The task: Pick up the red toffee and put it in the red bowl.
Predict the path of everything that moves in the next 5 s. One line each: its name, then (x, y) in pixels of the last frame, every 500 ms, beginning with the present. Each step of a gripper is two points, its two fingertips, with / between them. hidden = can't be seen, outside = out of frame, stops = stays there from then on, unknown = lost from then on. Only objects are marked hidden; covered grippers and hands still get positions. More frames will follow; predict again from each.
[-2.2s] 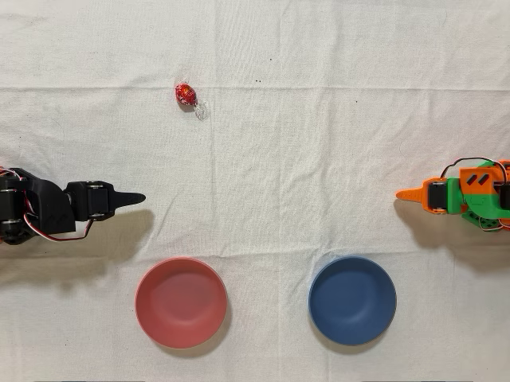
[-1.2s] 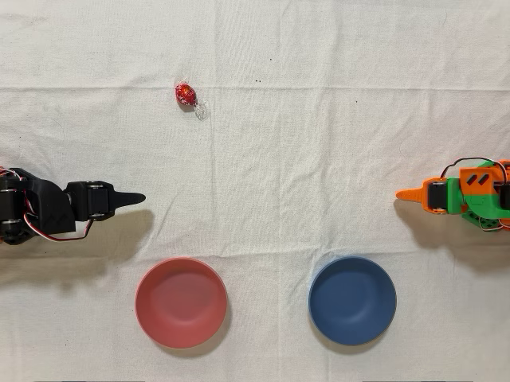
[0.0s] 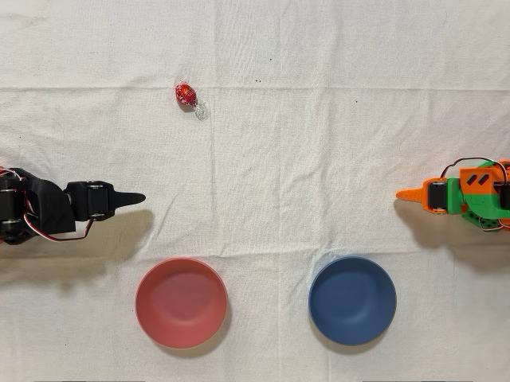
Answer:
gripper: (143, 197)/(143, 197) (143, 197)/(143, 197) (143, 197)/(143, 197) (144, 197)/(144, 197) (147, 197)/(147, 197) (165, 181)/(165, 181) (183, 134)/(183, 134) (179, 101)/(179, 101) (186, 85)/(188, 82) (176, 96)/(192, 77) (172, 105)/(189, 82)

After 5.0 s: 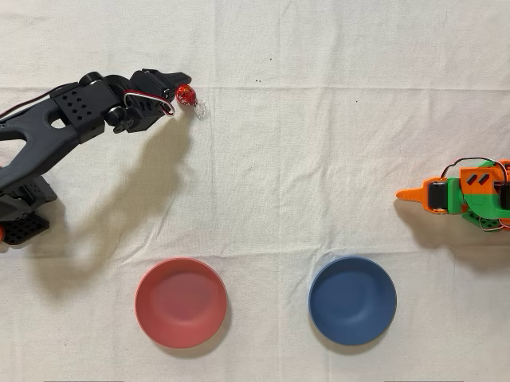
red wrapped toffee: (187, 96) (187, 96) (187, 96) (188, 96) (189, 96) (190, 96) (182, 111) (167, 133) (165, 158) (175, 205) (177, 257)
gripper: (173, 104)/(190, 81) (178, 105)/(195, 80) (181, 104)/(199, 80) (184, 103)/(200, 82) (186, 102)/(196, 88) (185, 104)/(194, 92) (177, 121)/(188, 110) (163, 135)/(174, 124) (168, 170)/(180, 161) (176, 204)/(189, 195) (179, 269)/(192, 264)

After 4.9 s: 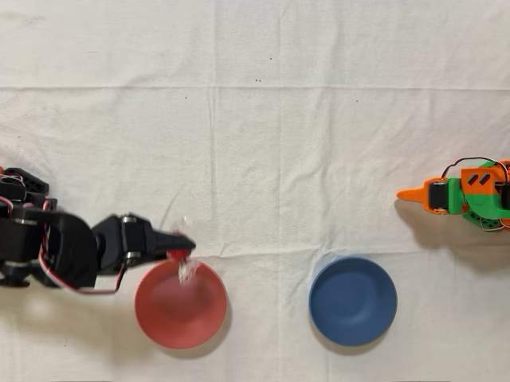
red wrapped toffee: (178, 247) (172, 295) (169, 313) (174, 315) (177, 318) (186, 308) (195, 296) (203, 286) stops
gripper: (180, 254)/(193, 248) (172, 299)/(185, 296) (168, 319)/(181, 318) (173, 320)/(186, 319) (178, 323)/(190, 321) (174, 313)/(198, 310) (174, 314)/(199, 312) (194, 266)/(214, 260) (177, 223)/(189, 217) (156, 203)/(159, 200) (154, 202)/(154, 202)

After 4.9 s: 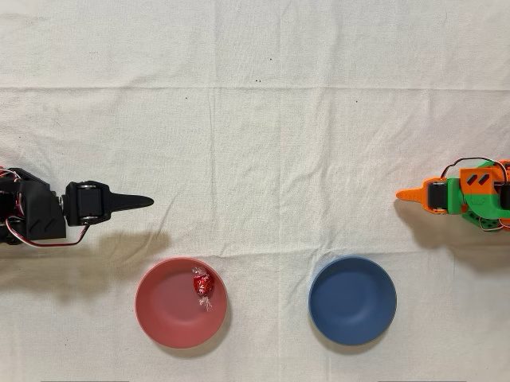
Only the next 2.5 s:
gripper: (154, 202)/(154, 202) (153, 204)/(153, 204) (152, 203)/(152, 203) (143, 203)/(143, 203) stops

